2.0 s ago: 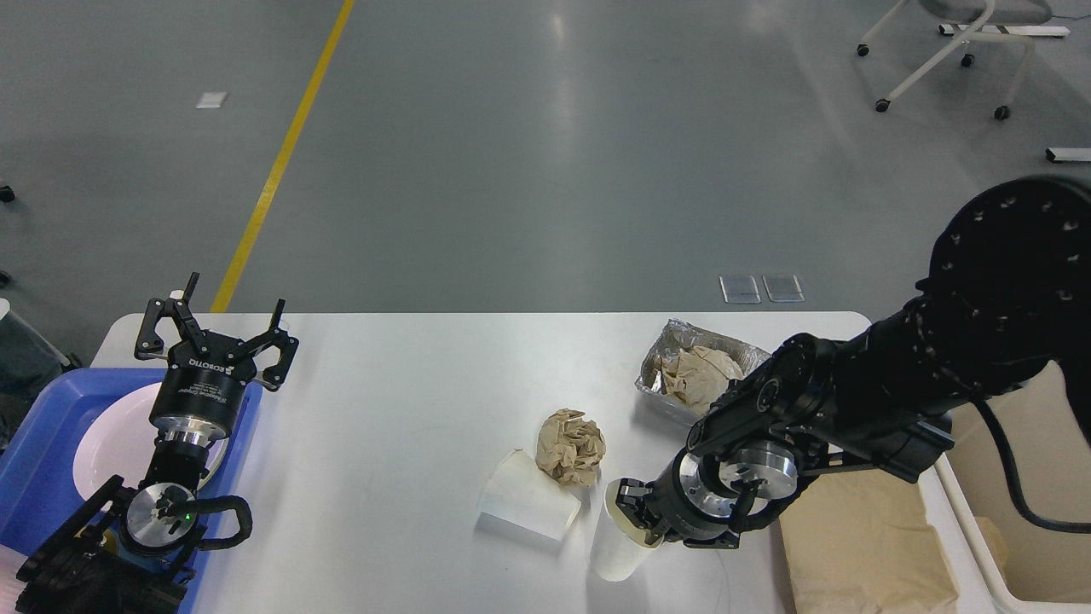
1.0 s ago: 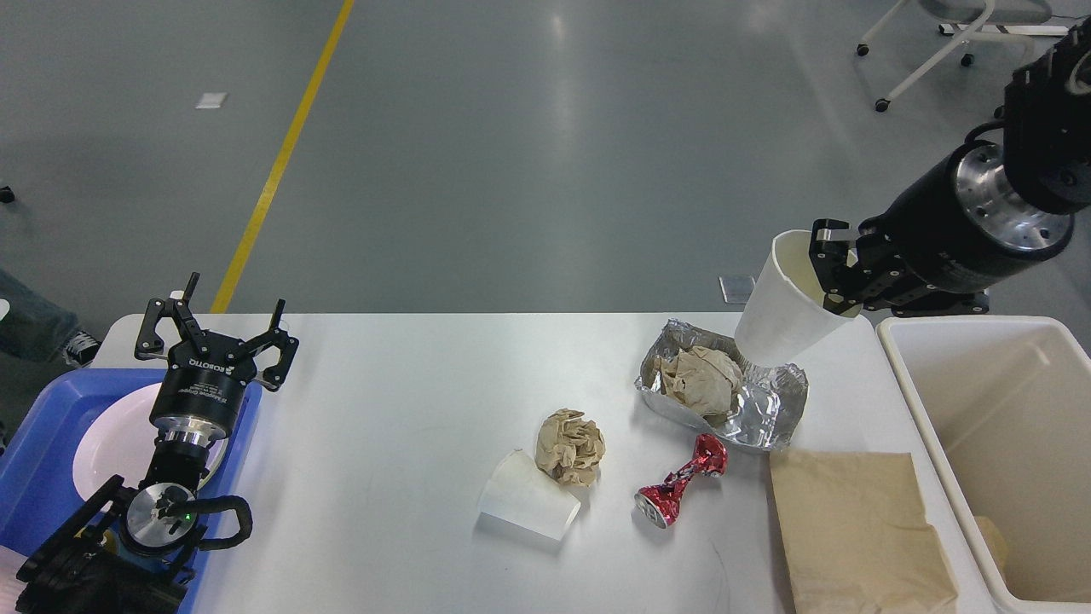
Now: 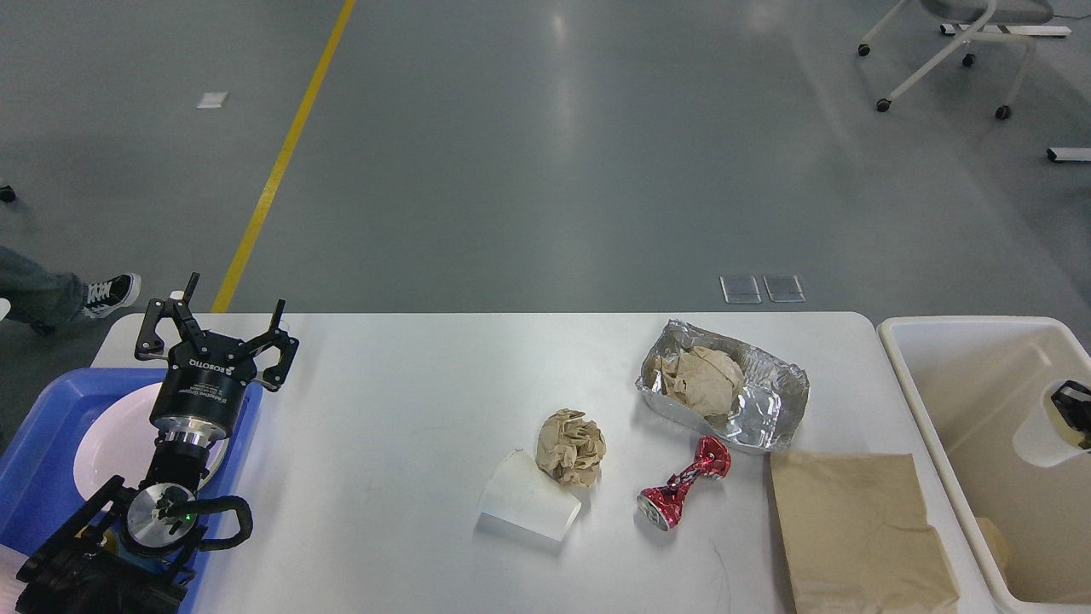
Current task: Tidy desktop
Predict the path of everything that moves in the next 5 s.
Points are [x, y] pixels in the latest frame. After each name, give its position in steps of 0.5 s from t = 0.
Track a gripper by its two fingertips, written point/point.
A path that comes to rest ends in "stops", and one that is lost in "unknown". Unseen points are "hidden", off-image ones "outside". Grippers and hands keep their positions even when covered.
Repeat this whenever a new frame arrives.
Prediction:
robot's right gripper: outside [1084, 513]/[1084, 513] [1052, 494]/outside [1051, 479]/outside [1043, 387]/outside [878, 273]/[981, 280] [761, 369]/[875, 362] [718, 355]/[825, 363] [579, 427]/[663, 419] [538, 501]/[589, 449] [488, 508]/[541, 470]

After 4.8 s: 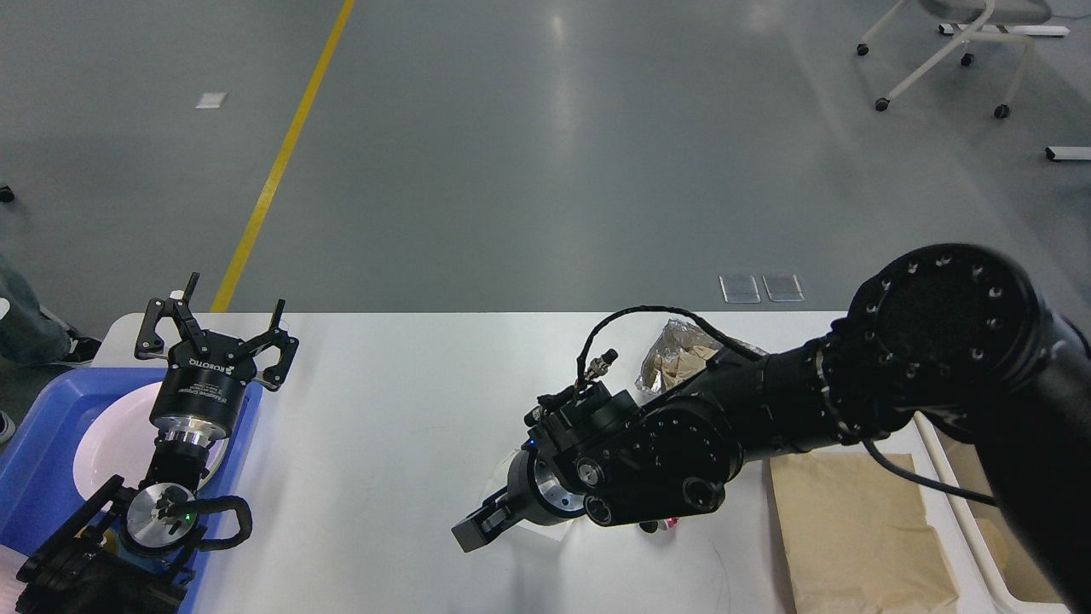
white paper cup: [530, 500] [529, 498] [526, 499] [521, 502] [520, 500] [545, 453] [685, 340] [848, 266] [1030, 330] [1071, 464] [1061, 508]
robot's right gripper: [476, 522]/[531, 481] [516, 529]/[563, 485] [524, 533]/[570, 492] [528, 533]/[560, 506] [541, 527]/[541, 527] [552, 492]/[552, 492] [675, 340]/[675, 340] [847, 295]/[847, 295] [1080, 352]/[1080, 352] outside [1054, 530]/[1054, 530]

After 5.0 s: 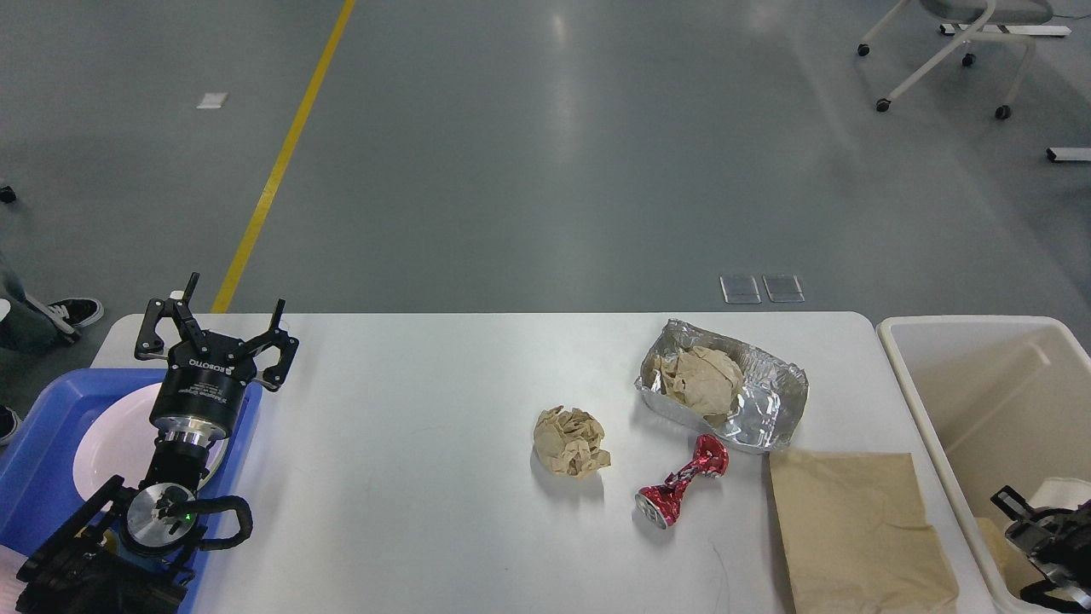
white paper cup: [1060, 508] [1016, 542] hidden hidden hidden hidden hidden hidden hidden hidden hidden
flat brown paper bag: [859, 536] [859, 536] [859, 536] [859, 536] [859, 536] [859, 536] [859, 536] [859, 536] [859, 541] [868, 548] [891, 537]
robot's right gripper: [1054, 530]/[1054, 530] [1038, 494]/outside [1044, 439]/outside [974, 337]/[1070, 358] [853, 337]/[959, 342] [819, 338]/[923, 341] [874, 414]/[968, 421] [914, 514]/[1001, 529] [888, 558]/[957, 574] [905, 579]/[905, 579] [912, 585]/[912, 585]

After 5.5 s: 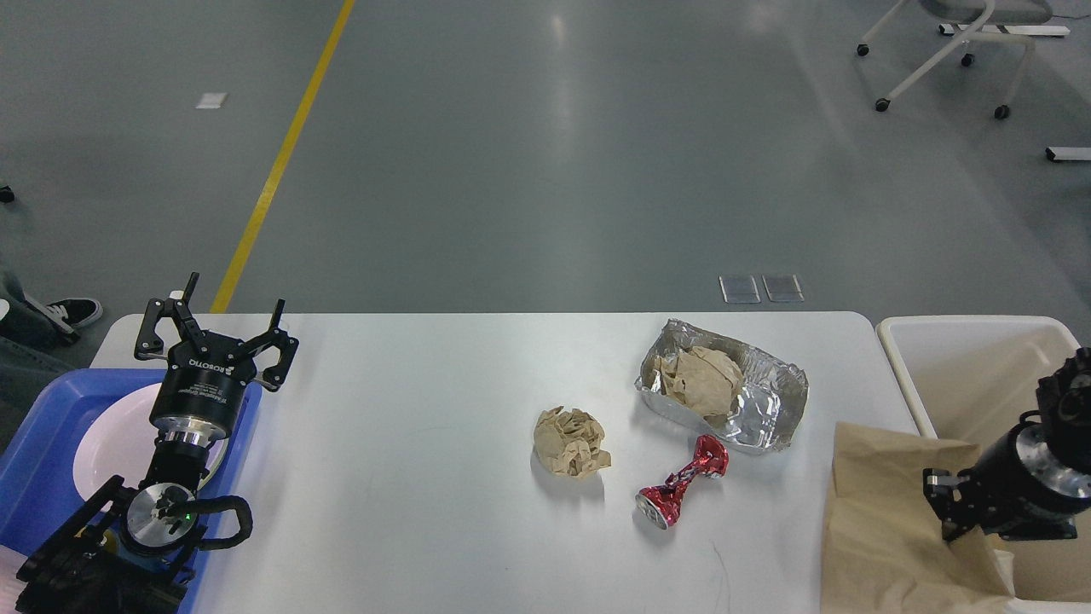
flat brown paper bag: [914, 524] [964, 465] [1023, 426] [1054, 452] [1045, 489] [1039, 495] [1009, 514] [991, 511] stops
robot's right gripper: [959, 535]/[959, 535] [987, 417]/[987, 417] [1089, 412]/[1089, 412] outside outside [1059, 494]/outside [1058, 484]/outside [1026, 414]/outside [931, 351]/[1020, 370] [856, 337]/[965, 337] [821, 340]/[934, 340]

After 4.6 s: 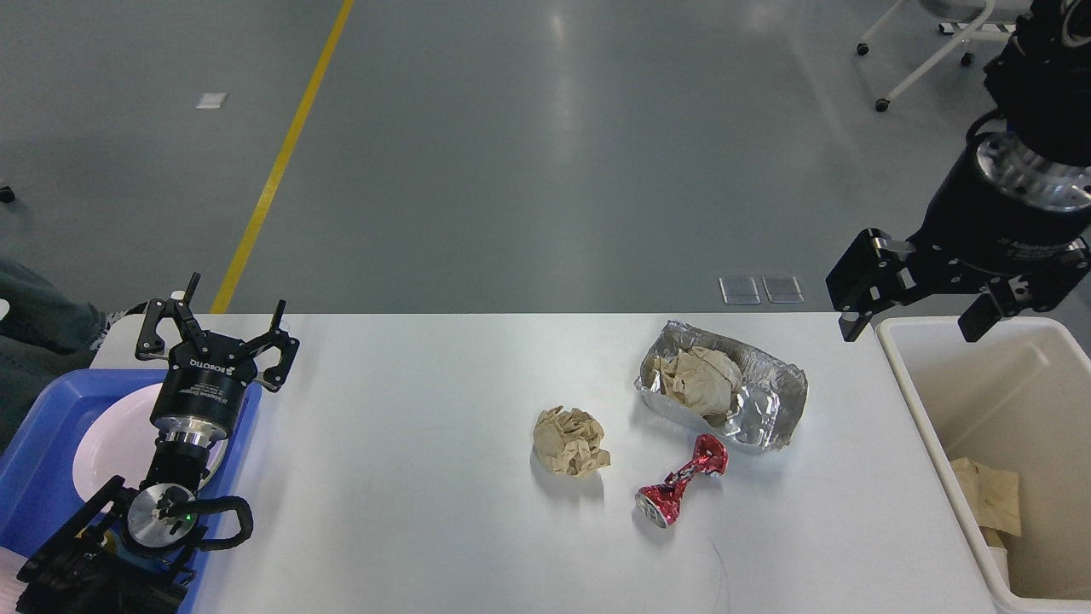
aluminium foil tray: [723, 385] [723, 385] [723, 385] [723, 385] [723, 385] [725, 387] [737, 392] [750, 385] [781, 353] [858, 341] [935, 330]
crumpled beige paper wad: [701, 379] [701, 379] [701, 379] [701, 379] [701, 379] [704, 380] [718, 387] [731, 375] [758, 334] [825, 316] [892, 298]
robot's right gripper: [840, 345]/[953, 344] [821, 335]/[931, 337] [802, 372]/[887, 394] [791, 410]/[854, 438] [786, 404]/[846, 437] [774, 411]/[822, 440] [803, 437]/[803, 437] [804, 435]/[804, 435] [840, 402]/[840, 402] [945, 362]/[945, 362] [1005, 371]/[1005, 371]

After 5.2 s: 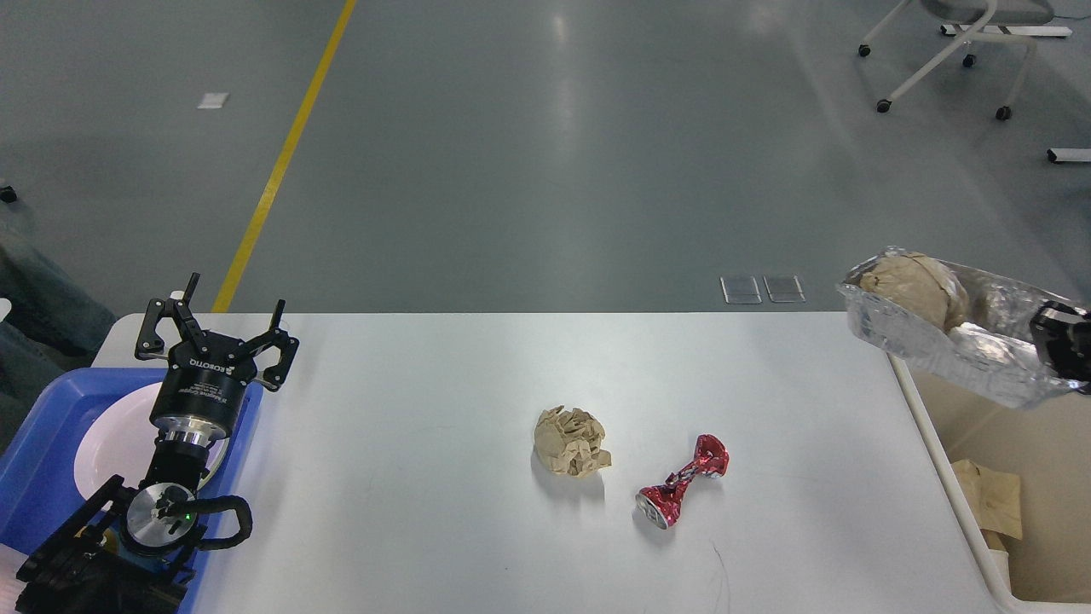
aluminium foil tray: [960, 326] [1077, 399] [1043, 442] [1023, 475] [1013, 490] [1000, 511] [992, 525] stops
crumpled beige paper wad: [914, 292] [1071, 375] [1026, 417] [991, 450] hidden hidden hidden hidden hidden hidden hidden
robot's right gripper: [1074, 405]/[1074, 405] outside outside [1082, 546]/[1089, 553] [1075, 506]/outside [1057, 416]/outside [949, 322]/[1045, 330] [823, 321]/[930, 324] [798, 336]/[910, 341] [785, 332]/[895, 337] [720, 349]/[807, 384]

